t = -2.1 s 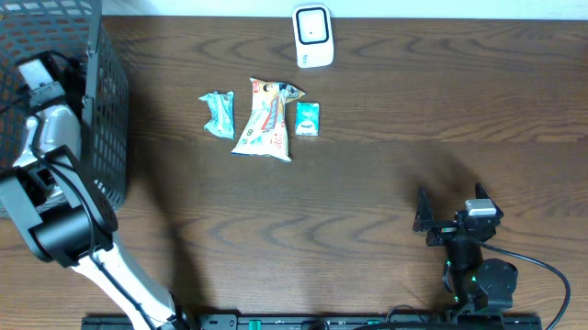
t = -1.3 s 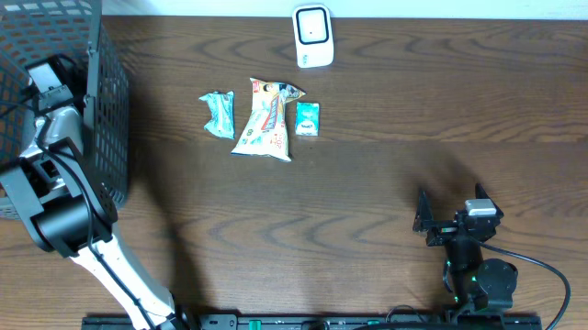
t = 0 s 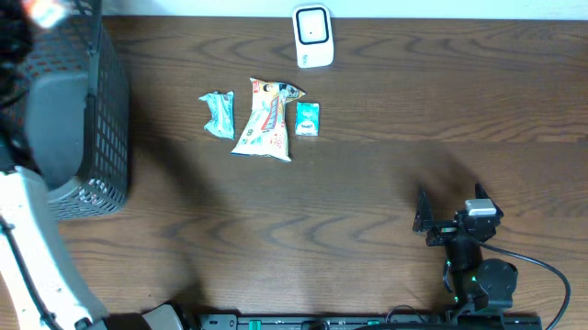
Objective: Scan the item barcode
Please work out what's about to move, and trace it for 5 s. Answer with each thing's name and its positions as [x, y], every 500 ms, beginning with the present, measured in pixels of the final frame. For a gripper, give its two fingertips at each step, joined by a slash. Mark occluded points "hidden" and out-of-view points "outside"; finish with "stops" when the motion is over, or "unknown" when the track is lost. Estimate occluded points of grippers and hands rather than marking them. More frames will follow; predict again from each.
small orange tissue pack: [46, 9] [257, 41] [331, 100] [335, 107] stops
robot's left gripper: outside [253, 25]/[255, 26] [329, 85]/[330, 85] [327, 89]/[340, 94] [307, 65]/[327, 71] [132, 8]/[183, 3] [8, 93]/[32, 49] [44, 163]/[58, 117] [63, 192]/[79, 150] [77, 203]/[88, 162] [79, 216]/[84, 175]

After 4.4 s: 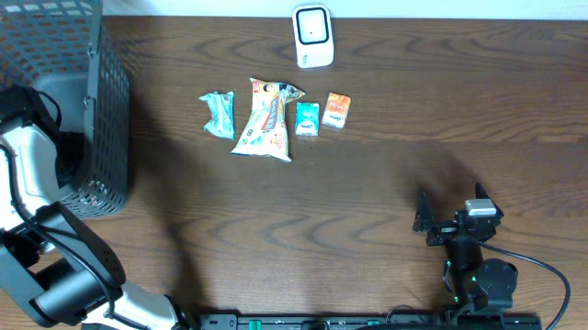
robot's left gripper: [73, 200]/[85, 158] [80, 211]/[86, 170] [73, 210]/[77, 168] [73, 183]/[81, 142] [73, 209]/[80, 166] [87, 215]/[94, 174] [89, 200]/[97, 168] [93, 205]/[103, 164] [96, 199]/[104, 175] [84, 165]/[91, 140] outside/[1, 72]

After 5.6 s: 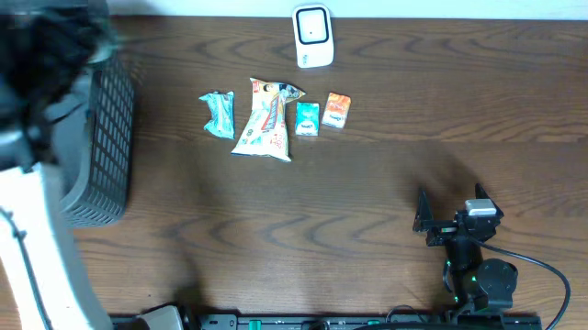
dark green packet with white ring logo: [99, 42] [266, 75] [320, 130] [330, 142] stops
grey plastic basket: [61, 113] [61, 113] [61, 113] [61, 113] [61, 113] [61, 113] [61, 113] [55, 113] [51, 113] [49, 113] [46, 113]
robot's left gripper: [86, 39]/[103, 13] [261, 69]/[284, 59] [320, 125]/[345, 124] [313, 128]/[348, 130] [274, 83]/[309, 82] [156, 103]/[189, 96] [134, 105]/[151, 101] [113, 108]/[123, 105] [101, 107]/[116, 102] [88, 102]/[107, 94] [90, 112]/[110, 106]

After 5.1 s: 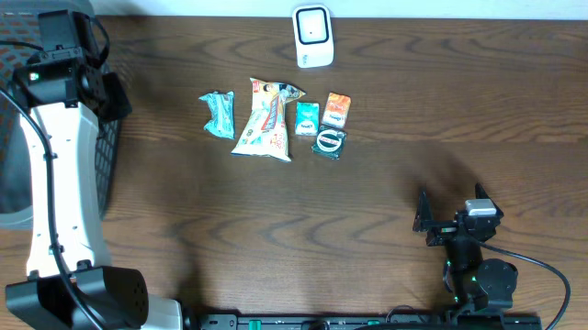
robot's left gripper: [87, 113]/[107, 107] [92, 100]/[115, 92] [138, 76]/[186, 68] [140, 73]/[188, 67] [141, 85]/[189, 79] stops
robot's right gripper: [421, 189]/[472, 185] [421, 189]/[472, 185] [421, 189]/[472, 185] [422, 188]/[472, 185] [422, 188]/[472, 185] [423, 188]/[481, 171] [432, 144]/[497, 119] [358, 78]/[389, 58] [327, 91]/[343, 95] [334, 95]/[346, 97] [329, 106]/[336, 106]

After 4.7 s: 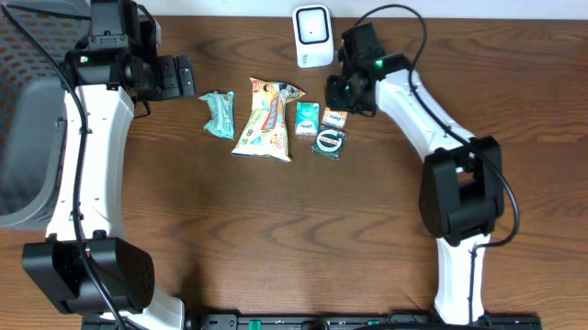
small orange tissue pack: [336, 110] [336, 110] [352, 116] [352, 116] [352, 116] [359, 117] [366, 118] [371, 119] [365, 121] [359, 122] [359, 122]
robot's right gripper: [328, 102]/[336, 103] [336, 113]/[341, 113] [355, 117]/[370, 117] [334, 105]/[352, 105] [340, 115]/[354, 114] [346, 113]/[346, 113] [350, 100]/[350, 100] [388, 112]/[394, 117] [387, 101]/[396, 105] [343, 113]/[365, 110] [350, 127]/[366, 123]

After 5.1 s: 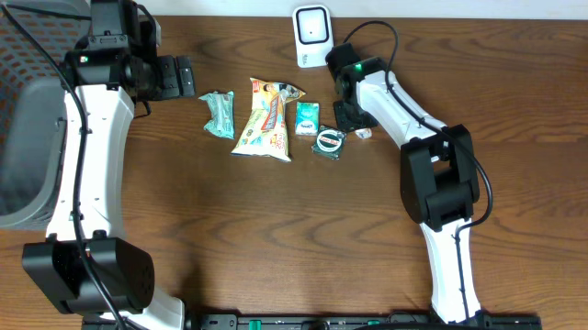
small orange tissue pack: [360, 123] [366, 112] [373, 118] [381, 123] [375, 118] [359, 105] [345, 94] [338, 88] [334, 98] [332, 105] hidden
robot's right gripper: [355, 126]/[363, 124] [361, 114]/[362, 114] [369, 124]/[377, 129] [387, 120]/[402, 130] [377, 124]/[388, 127] [376, 130]/[377, 130] [343, 92]/[343, 92] [337, 88]/[337, 88] [331, 90]/[331, 90] [333, 102]/[334, 102] [326, 35]/[327, 34]

